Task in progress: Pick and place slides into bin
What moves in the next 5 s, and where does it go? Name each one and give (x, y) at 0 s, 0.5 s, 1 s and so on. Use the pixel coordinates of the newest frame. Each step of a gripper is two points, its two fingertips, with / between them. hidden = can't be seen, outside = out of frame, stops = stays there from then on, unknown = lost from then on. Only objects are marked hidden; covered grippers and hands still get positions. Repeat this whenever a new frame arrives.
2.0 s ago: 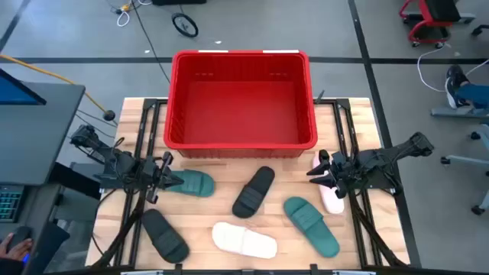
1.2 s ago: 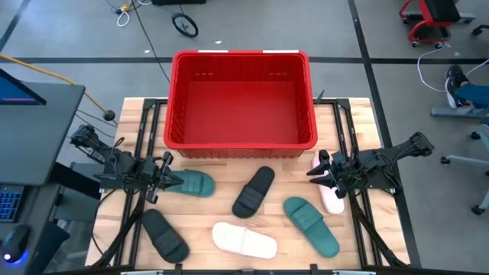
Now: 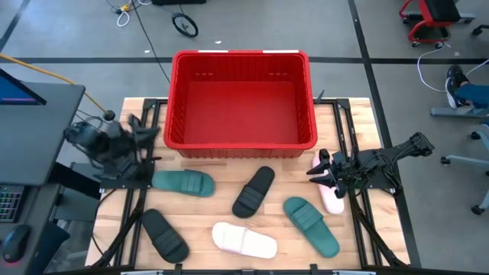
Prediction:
pink slide: (329, 183) (329, 183) (329, 183) (329, 183) (329, 183) (329, 183) (329, 183) (332, 193) (301, 194) (294, 160) (287, 127)
robot's left gripper: (160, 128)/(160, 129) (134, 89)/(135, 91) (156, 102)/(156, 103) (166, 111)/(166, 112) (172, 118)/(172, 120) (174, 121)/(174, 122) stops
robot's right gripper: (308, 180)/(306, 173) (335, 154)/(329, 148) (327, 183)/(320, 175) (310, 241)/(308, 234) (330, 220)/(331, 212) (333, 219)/(334, 207) (336, 213)/(337, 202) (338, 225)/(338, 224) (326, 212)/(326, 212) (286, 135)/(286, 134) (282, 107)/(282, 107)

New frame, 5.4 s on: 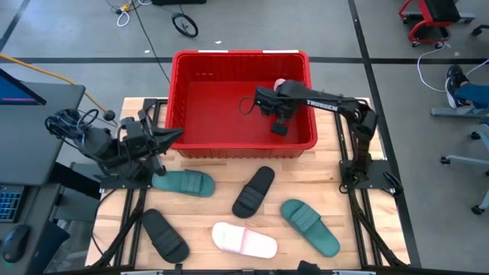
pale pink slide: (244, 240) (244, 240) (244, 240) (244, 240) (244, 240) (244, 240) (246, 240) (250, 242) (254, 242) (256, 234) (257, 211)
robot's left gripper: (185, 130)/(185, 131) (192, 137)/(193, 138) (193, 138)/(194, 140) (194, 141)/(194, 141) (219, 198)/(219, 201) (221, 242)/(224, 246) (226, 241)/(233, 245) (227, 241)/(234, 245) (236, 234)/(237, 235) (244, 229)/(244, 230) (244, 207)/(244, 207)
robot's right gripper: (287, 115)/(287, 114) (289, 114)/(289, 112) (290, 113)/(293, 106) (289, 127)/(293, 120) (295, 206)/(291, 196) (290, 236)/(285, 228) (286, 239)/(283, 230) (283, 238)/(279, 229) (282, 237)/(278, 228) (295, 253)/(289, 245) (284, 234)/(282, 227)

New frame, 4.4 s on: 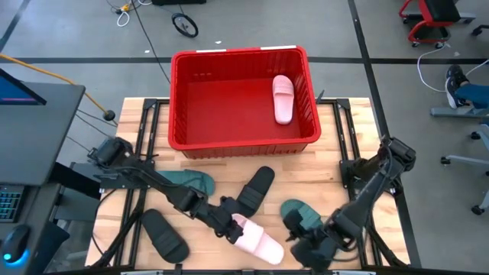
pale pink slide: (255, 238) (257, 215) (258, 199) (259, 193) (262, 189) (264, 187) (277, 163) (275, 138) (272, 113) (269, 94) (264, 100)
robot's left gripper: (243, 234)/(243, 234) (245, 209)/(245, 209) (240, 197)/(240, 197) (241, 196)/(241, 196) (242, 194)/(242, 194) (246, 181)/(246, 182) (240, 171)/(244, 174) (246, 153)/(249, 157) (247, 151)/(249, 154) (247, 151)/(249, 156) (247, 155)/(248, 160)
robot's right gripper: (292, 250)/(287, 242) (286, 238)/(284, 231) (277, 223)/(275, 215) (276, 209)/(276, 199) (275, 192)/(277, 186) (276, 193)/(277, 191) (289, 171)/(290, 168) (284, 123)/(286, 120) (276, 90)/(279, 87) (273, 102)/(276, 99) (268, 100)/(275, 96)

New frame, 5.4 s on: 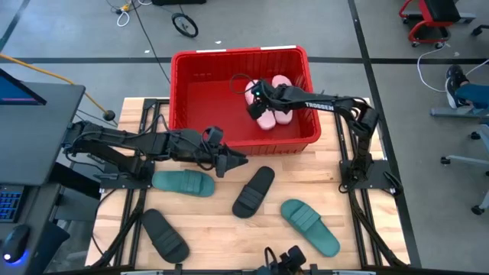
robot's left gripper: (246, 157)/(248, 161) (241, 152)/(244, 156) (242, 109)/(242, 109) (262, 108)/(262, 108) (255, 109)/(255, 109) (249, 92)/(249, 92) (255, 93)/(255, 93) (250, 75)/(250, 75) (235, 125)/(237, 129) (224, 172)/(228, 177) (221, 198)/(226, 202)
robot's right gripper: (259, 103)/(267, 98) (262, 99)/(266, 96) (269, 127)/(269, 127) (264, 138)/(264, 138) (270, 132)/(270, 132) (270, 132)/(271, 132) (275, 137)/(275, 137) (289, 199)/(289, 199) (322, 245)/(325, 240) (312, 241)/(316, 235) (302, 225)/(308, 222)

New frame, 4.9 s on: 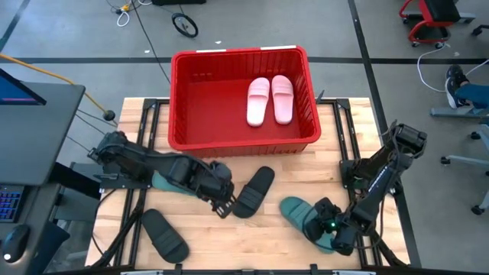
green slide: (309, 225) (304, 218) (295, 202) (287, 199) (286, 196) (276, 159) (256, 109) (228, 86) (220, 81) (219, 82) (218, 85)
black slide: (254, 192) (254, 192) (252, 191) (245, 202) (241, 215) stops
robot's left gripper: (220, 194)/(225, 199) (222, 200)/(227, 205) (223, 200)/(227, 204) (223, 200)/(226, 204) (228, 202)/(231, 205) (234, 190)/(235, 191) (228, 139)/(229, 141) (233, 136)/(233, 137) (235, 113)/(235, 114) (234, 100)/(235, 101) (234, 99)/(235, 100)
robot's right gripper: (303, 225)/(309, 222) (299, 222)/(305, 220) (286, 197)/(291, 196) (278, 185)/(278, 185) (284, 211)/(284, 211) (290, 149)/(290, 149) (256, 114)/(256, 114) (227, 89)/(227, 89) (216, 86)/(216, 86) stops

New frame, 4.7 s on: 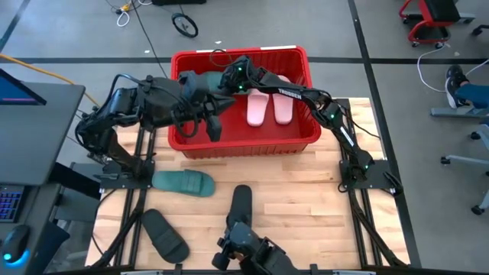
green slide: (219, 84) (218, 86) (216, 92) (215, 96) stops
green slide: (183, 183) (183, 183) (183, 183) (183, 183) (183, 183) (183, 183) (183, 183) (183, 183) (183, 183) (183, 183) (196, 183)
robot's left gripper: (234, 100)/(234, 100) (234, 99)/(235, 100) (241, 104)/(242, 105) (233, 133)/(234, 134) (217, 195)/(224, 198) (216, 213)/(224, 218) (206, 221)/(212, 224) (191, 182)/(197, 184) (201, 197)/(206, 198) (181, 184)/(188, 183) (192, 187)/(200, 187)
robot's right gripper: (219, 86)/(219, 86) (216, 86)/(218, 83) (215, 88)/(219, 82) (216, 88)/(218, 83) (249, 109)/(248, 101) (256, 147)/(254, 138) (268, 173)/(264, 164) (271, 174)/(266, 165) (272, 175)/(267, 166) (274, 180)/(270, 171) (275, 183)/(272, 174)

